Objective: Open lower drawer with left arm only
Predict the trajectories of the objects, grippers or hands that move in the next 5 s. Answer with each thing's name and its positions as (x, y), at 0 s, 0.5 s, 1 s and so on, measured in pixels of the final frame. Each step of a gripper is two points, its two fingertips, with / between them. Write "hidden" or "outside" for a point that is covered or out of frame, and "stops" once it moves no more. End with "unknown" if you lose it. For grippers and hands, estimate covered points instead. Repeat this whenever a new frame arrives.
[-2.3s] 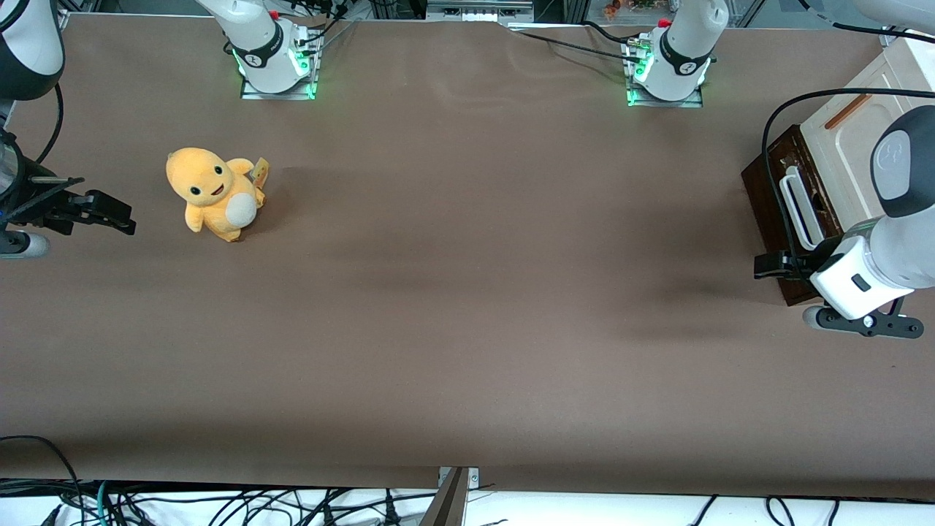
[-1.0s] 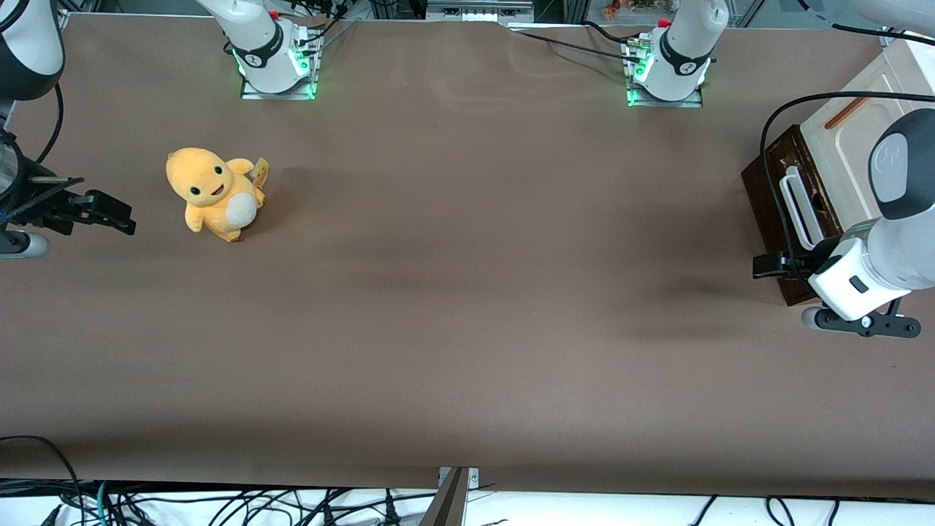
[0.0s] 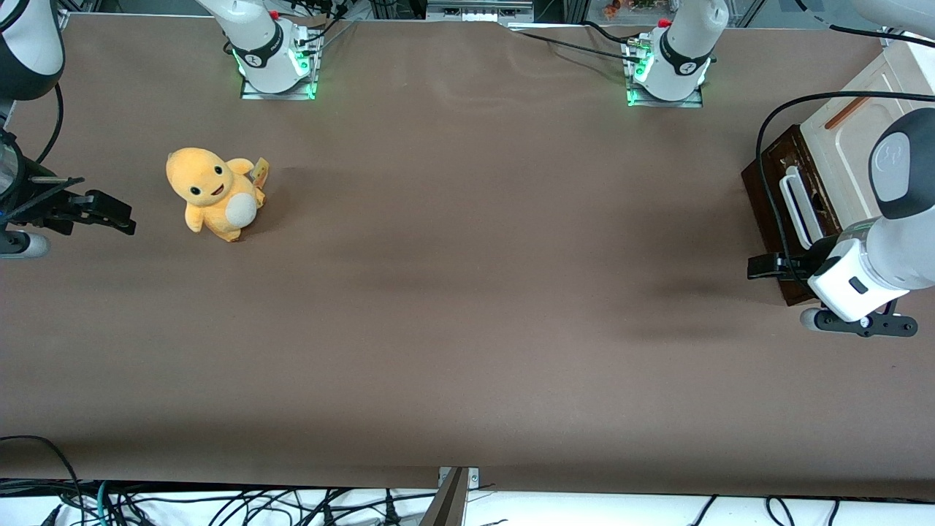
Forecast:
gripper: (750, 273)/(804, 277) (729, 263)/(787, 266) (723, 267)/(782, 261) (724, 256)/(780, 248) (729, 254)/(777, 240) (734, 247)/(775, 230) (738, 242)/(773, 223) (747, 241)/(778, 223) (756, 244)/(786, 225) (762, 245)/(792, 227) (766, 246)/(797, 227)

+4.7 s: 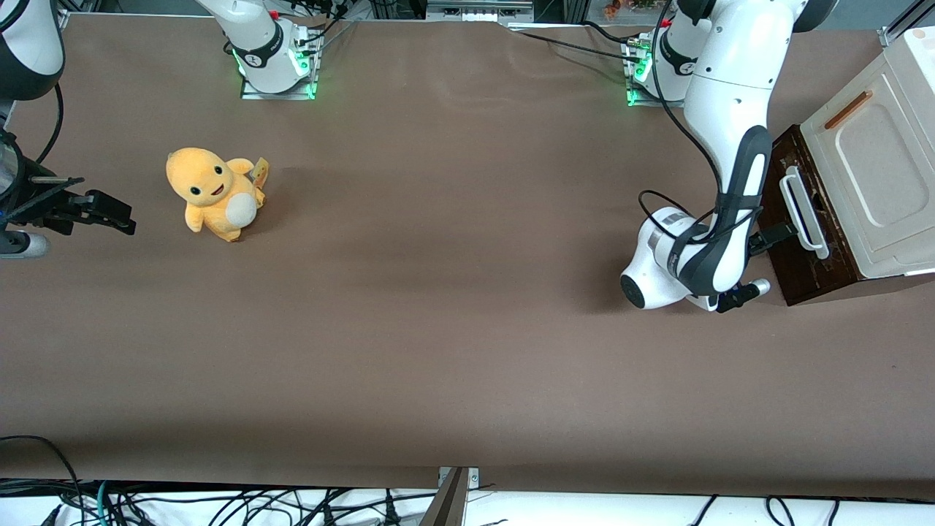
gripper: (762, 246)/(793, 227) (769, 246)/(800, 227) (776, 245)/(808, 226) (774, 239)/(805, 221) (770, 228)/(799, 211) (772, 225)/(800, 209) (777, 225)/(804, 209) (787, 224)/(813, 209) (789, 222)/(812, 209) stops

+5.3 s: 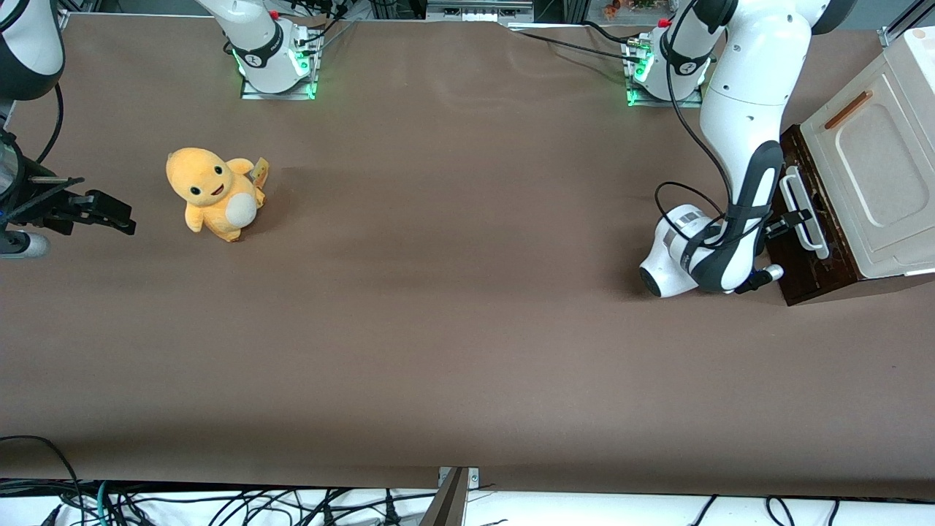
brown wooden drawer with white handle: (815, 213) (814, 213) (814, 213) (811, 213) (807, 213) (802, 213) (798, 213) stops
gripper: (796, 218)/(808, 211) (797, 218)/(803, 215) (796, 219)/(801, 216) (792, 219)/(798, 216) (785, 220)/(791, 217) (778, 220)/(783, 216) (769, 221)/(774, 217) (765, 221)/(771, 217) stops

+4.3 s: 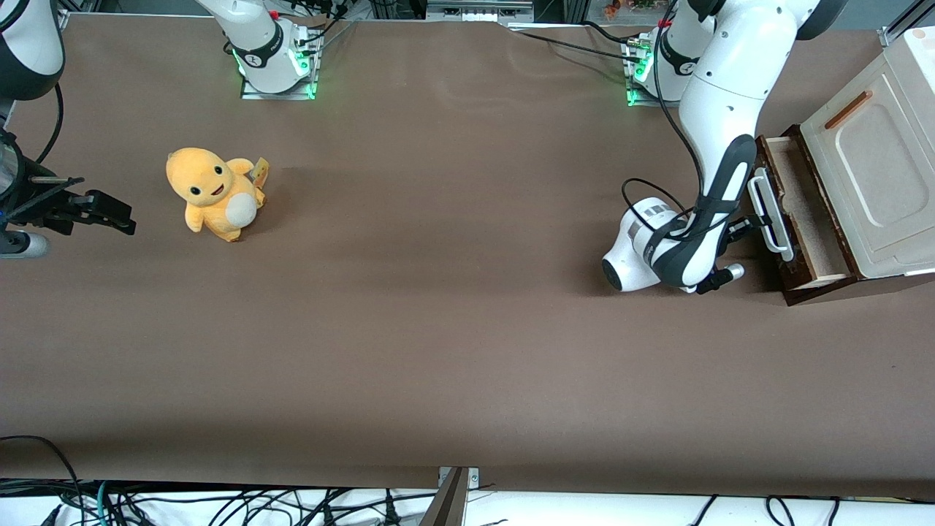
gripper: (763, 221)/(768, 218) (759, 221)/(765, 218) (758, 221)/(764, 218) (756, 221)/(761, 218) (743, 221)/(760, 210) (731, 224)/(753, 210) (703, 238)/(735, 216) (693, 250)/(732, 230) (700, 257)/(749, 241) (716, 262)/(771, 255) (731, 284)/(785, 280)

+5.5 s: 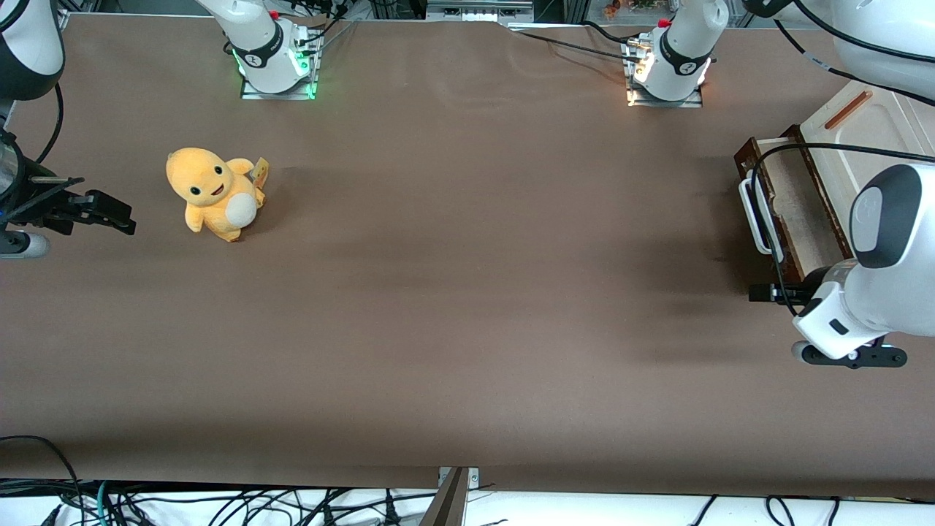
gripper: (758, 294)/(813, 295) (761, 301)/(816, 301) (770, 306)/(824, 304) (778, 307)/(831, 308) (778, 311)/(832, 313) (793, 304)/(849, 305) (795, 302)/(851, 304) (796, 301)/(852, 303) (783, 300)/(839, 303) stops

